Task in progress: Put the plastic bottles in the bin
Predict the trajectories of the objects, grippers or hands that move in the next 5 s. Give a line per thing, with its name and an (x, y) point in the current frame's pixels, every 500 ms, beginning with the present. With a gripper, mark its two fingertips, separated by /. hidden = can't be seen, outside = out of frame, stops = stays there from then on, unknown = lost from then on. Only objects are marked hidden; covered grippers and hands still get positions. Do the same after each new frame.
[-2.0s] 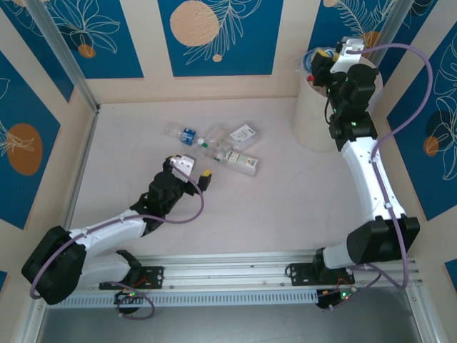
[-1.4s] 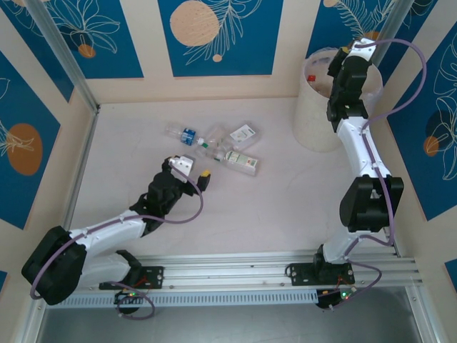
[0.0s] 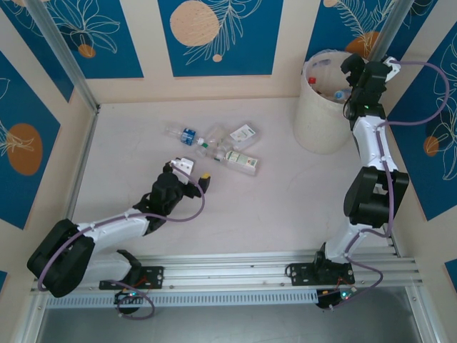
blue-label bottle with white cap: (184, 135) (184, 135) (184, 135) (184, 135) (184, 135) (184, 136) (183, 137) (182, 138) (182, 139) (186, 139) (206, 140)
robot's left gripper: (181, 163)/(205, 173) (179, 163)/(203, 172) (172, 154)/(196, 152) (171, 157)/(194, 152) (171, 139)/(191, 129) (168, 147)/(183, 130) (166, 138)/(177, 120) (169, 139)/(175, 128) (166, 138)/(173, 129) (168, 130)/(177, 122) (224, 131)/(232, 128)
robot's right gripper: (356, 59)/(373, 79) (345, 58)/(366, 76) (284, 94)/(309, 93) (254, 144)/(274, 136) (264, 137)/(287, 132) (269, 138)/(293, 134) (270, 140)/(295, 136) (274, 140)/(299, 137) (276, 142)/(302, 139) (268, 145)/(290, 144) (233, 146)/(247, 141)

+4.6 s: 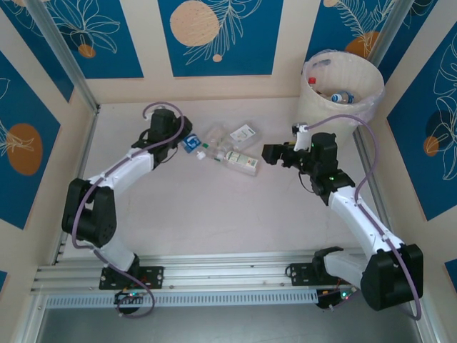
blue-label bottle with white cap: (187, 139) (211, 140) (231, 139) (250, 128) (314, 83) (336, 61) (328, 87) stops
robot's left gripper: (178, 131)/(187, 123) (227, 130)/(235, 128) (230, 127)/(237, 125) (222, 126)/(237, 122) (185, 138)/(206, 134) (184, 143)/(205, 138) (185, 146)/(206, 141) (186, 152)/(207, 146) (183, 154)/(204, 148) (190, 145)/(210, 147) (198, 147)/(213, 149)
robot's right gripper: (264, 146)/(284, 144) (230, 149)/(244, 143) (222, 149)/(233, 146) (233, 141)/(242, 139) (308, 84)/(321, 86) (325, 63)/(339, 66) (318, 57)/(343, 66) (298, 69)/(322, 72) (251, 108)/(273, 109) (255, 130)/(276, 137) (268, 130)/(290, 138)

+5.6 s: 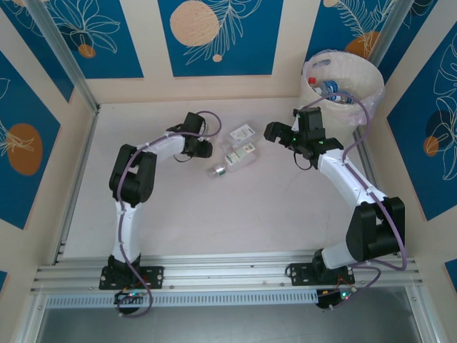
clear bottle with green neck ring: (205, 136) (206, 138) (223, 137) (240, 140) (262, 130) (311, 105) (359, 81) hidden hidden hidden (357, 99)
robot's left gripper: (200, 152)/(208, 153) (200, 155)/(208, 155) (218, 153)/(225, 155) (235, 157)/(241, 162) (232, 154)/(248, 166) (225, 154)/(241, 167) (223, 154)/(241, 166) (221, 155)/(239, 167) (221, 156)/(239, 167) (220, 157)/(238, 168) (216, 157)/(235, 166)
robot's right gripper: (269, 131)/(291, 139) (270, 131)/(291, 139) (255, 125)/(268, 137) (240, 126)/(252, 136) (258, 123)/(267, 127) (332, 66)/(349, 70) (349, 63)/(367, 66) (344, 75)/(361, 78) (346, 83)/(363, 87) (354, 83)/(382, 92) (345, 70)/(374, 80)

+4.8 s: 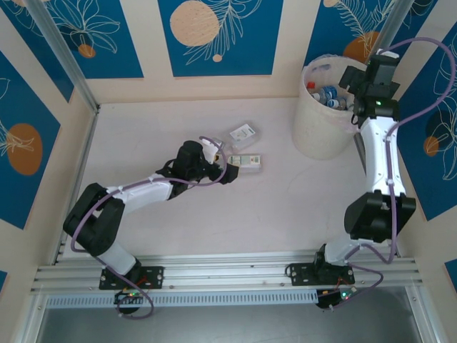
square clear bottle with white label: (239, 136) (239, 137) (240, 137) (240, 138) (246, 139) (253, 139) (254, 140) (255, 140) (256, 141) (256, 141) (266, 150)
clear bottle with green-and-white label: (239, 164) (239, 164) (239, 164) (239, 164) (239, 164) (239, 164) (239, 167) (239, 171) (239, 175) stops
robot's left gripper: (219, 158)/(237, 167) (207, 158)/(227, 164) (190, 159)/(211, 155) (199, 148)/(219, 145) (222, 139)/(237, 137) (237, 149)/(249, 152) (242, 150)/(253, 155) (212, 149)/(230, 152) (206, 152)/(224, 154) (205, 153)/(223, 153) (211, 155)/(227, 154)
robot's right gripper: (354, 74)/(384, 85) (308, 88)/(333, 93) (253, 117)/(275, 120) (244, 126)/(265, 134) (257, 124)/(276, 136) (252, 123)/(271, 133) (249, 132)/(271, 139) (243, 132)/(265, 135) (247, 136)/(269, 138) (251, 135)/(267, 137) (261, 141)/(271, 144)

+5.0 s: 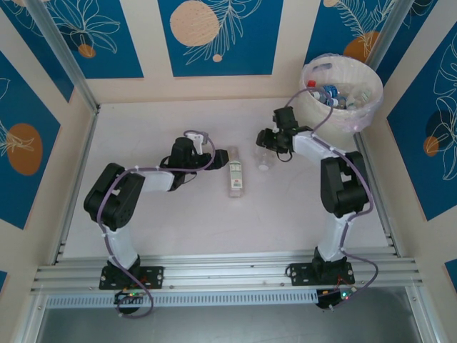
square clear bottle with white label: (266, 150) (267, 154) (269, 157) (284, 137) (343, 81) (343, 77) (336, 82) (330, 82) (331, 88) (332, 90) (333, 91)
robot's left gripper: (211, 155)/(227, 154) (211, 155)/(227, 154) (210, 156)/(227, 155) (207, 157)/(225, 156) (207, 159)/(224, 158) (206, 159)/(223, 158) (205, 160)/(223, 159) (207, 167)/(228, 166) (213, 176)/(236, 178) (219, 187)/(241, 192) (226, 186)/(239, 190)
robot's right gripper: (261, 141)/(271, 145) (264, 147)/(279, 154) (259, 146)/(279, 150) (270, 128)/(279, 128) (342, 73)/(351, 77) (349, 68)/(355, 76) (334, 59)/(346, 78) (340, 56)/(360, 74) (308, 65)/(327, 78) (327, 81)/(348, 93) (316, 107)/(336, 116)

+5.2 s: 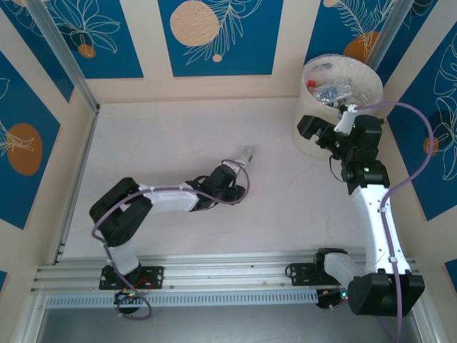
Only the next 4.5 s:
square clear bottle with white label: (333, 91) (333, 91) (333, 91) (333, 91) (333, 91) (333, 91) (332, 90) (329, 86) stops
clear bottle with green-and-white label: (239, 169) (256, 161) (260, 160) (268, 155) (310, 120) (343, 91) (352, 86) (344, 93) stops
robot's left gripper: (228, 186)/(241, 191) (249, 172)/(259, 181) (252, 171)/(262, 179) (252, 166)/(269, 182) (233, 164)/(254, 175) (226, 163)/(248, 172) (222, 165)/(245, 173) stops
robot's right gripper: (302, 119)/(322, 127) (269, 134)/(287, 143) (269, 137)/(277, 142) (278, 134)/(282, 135) (318, 106)/(325, 108) (378, 59)/(387, 62) (365, 72)/(373, 76) (357, 81)/(362, 86) (351, 76)/(360, 85) (352, 73)/(373, 87)

